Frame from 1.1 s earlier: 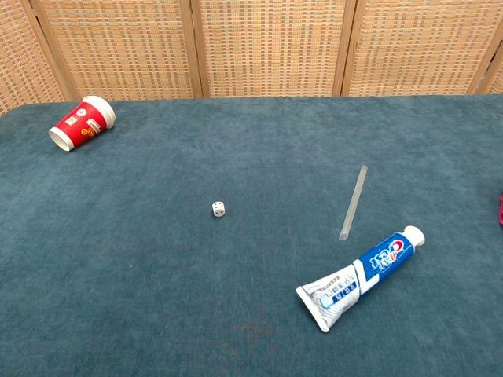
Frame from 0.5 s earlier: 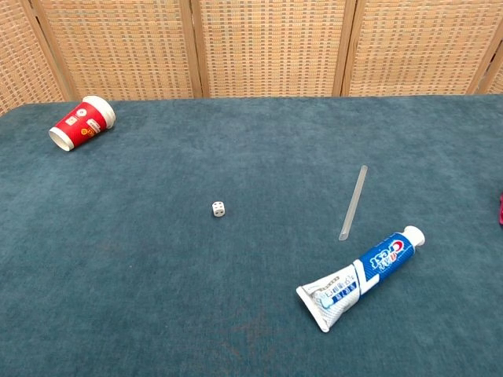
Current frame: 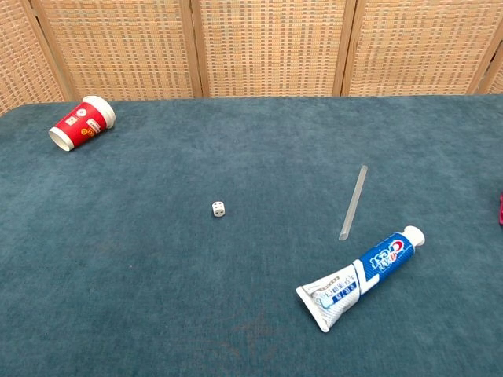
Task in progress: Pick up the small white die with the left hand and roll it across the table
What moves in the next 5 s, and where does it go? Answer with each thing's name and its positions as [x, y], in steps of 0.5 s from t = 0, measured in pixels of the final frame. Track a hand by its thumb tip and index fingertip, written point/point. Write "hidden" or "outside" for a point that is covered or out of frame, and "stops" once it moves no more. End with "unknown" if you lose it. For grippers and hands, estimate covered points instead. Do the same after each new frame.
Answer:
small white die: [219, 209] [219, 209] [219, 209] [219, 209] [219, 209] [219, 209] [219, 209] [217, 209] [211, 200] [207, 154] [217, 138]
silver robot hand: outside outside [94, 157]/[136, 111] [162, 190]/[194, 163] [189, 207]/[218, 182] [202, 215]/[229, 193] [205, 218]/[230, 198] [207, 218]/[227, 202] [206, 210]/[214, 195] [203, 165]/[210, 149] [203, 129]/[215, 110]

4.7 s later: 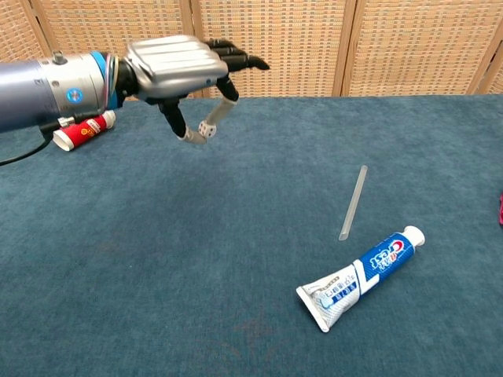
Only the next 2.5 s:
small white die: [207, 129] [223, 144] [399, 183] [433, 185] [440, 185] [440, 185]
clear plastic straw: [354, 203] [354, 203] [387, 213] [403, 221] [407, 223] [407, 223]
silver robot hand: [204, 141]/[210, 123] [202, 121]/[219, 101] [200, 124]/[251, 80] [184, 124]/[236, 75] [120, 131]/[165, 49] outside

